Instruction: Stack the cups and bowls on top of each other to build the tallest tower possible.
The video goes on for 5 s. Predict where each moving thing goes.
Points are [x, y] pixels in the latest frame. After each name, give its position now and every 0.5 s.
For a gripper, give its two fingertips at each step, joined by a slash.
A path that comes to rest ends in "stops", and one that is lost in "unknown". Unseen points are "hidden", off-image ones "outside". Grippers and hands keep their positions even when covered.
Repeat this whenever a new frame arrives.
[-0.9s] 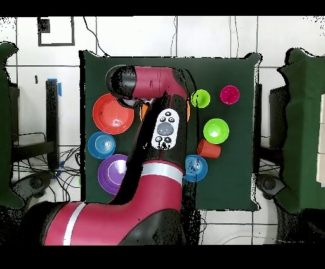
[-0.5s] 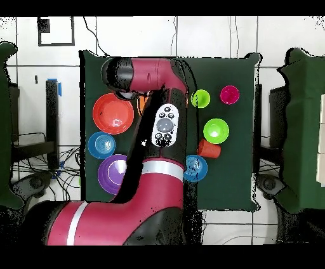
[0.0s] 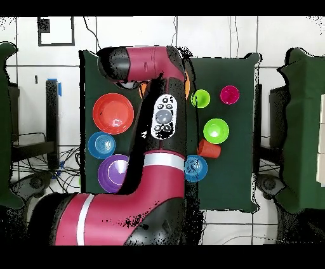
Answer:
orange bowl: [165, 88] [172, 79] [179, 75] [177, 76] [175, 78] [173, 78] [167, 76] [162, 75] [161, 75] [161, 76] [159, 77]
gripper: [146, 76]/[146, 76] [152, 67]/[152, 67] [159, 68]/[159, 68] [156, 71]/[156, 71] [155, 72]/[155, 72] [154, 72]/[154, 72] [146, 68]/[146, 68] [141, 67]/[141, 67] [141, 66]/[141, 66] [141, 65]/[144, 66] [137, 62]/[147, 64]

